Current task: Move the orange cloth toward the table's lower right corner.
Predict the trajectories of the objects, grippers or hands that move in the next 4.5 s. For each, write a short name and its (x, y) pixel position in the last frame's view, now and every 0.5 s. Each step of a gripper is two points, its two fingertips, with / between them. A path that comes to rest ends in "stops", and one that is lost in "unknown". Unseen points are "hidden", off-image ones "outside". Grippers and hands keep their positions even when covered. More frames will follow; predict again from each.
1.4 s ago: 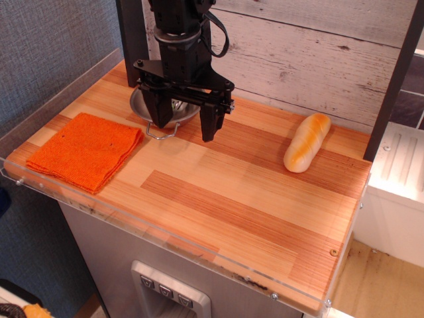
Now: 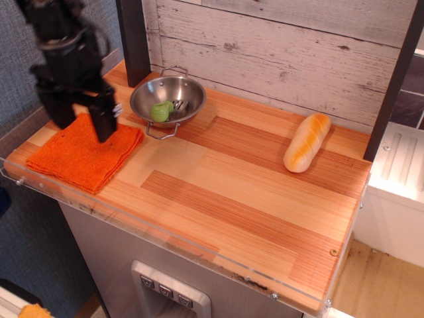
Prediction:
orange cloth: (85, 152) (85, 152) (85, 152) (87, 152) (117, 162) (183, 182) (230, 209) (243, 210) (248, 211) (248, 211)
black robot gripper: (64, 127)/(104, 140) (55, 145)/(92, 159) (54, 148)/(89, 164) (56, 151)/(90, 165) (86, 160)/(122, 175) (151, 175)/(189, 195) (193, 202)/(238, 223) (209, 205)/(260, 219) (207, 175)/(264, 192) (172, 144)/(224, 161)

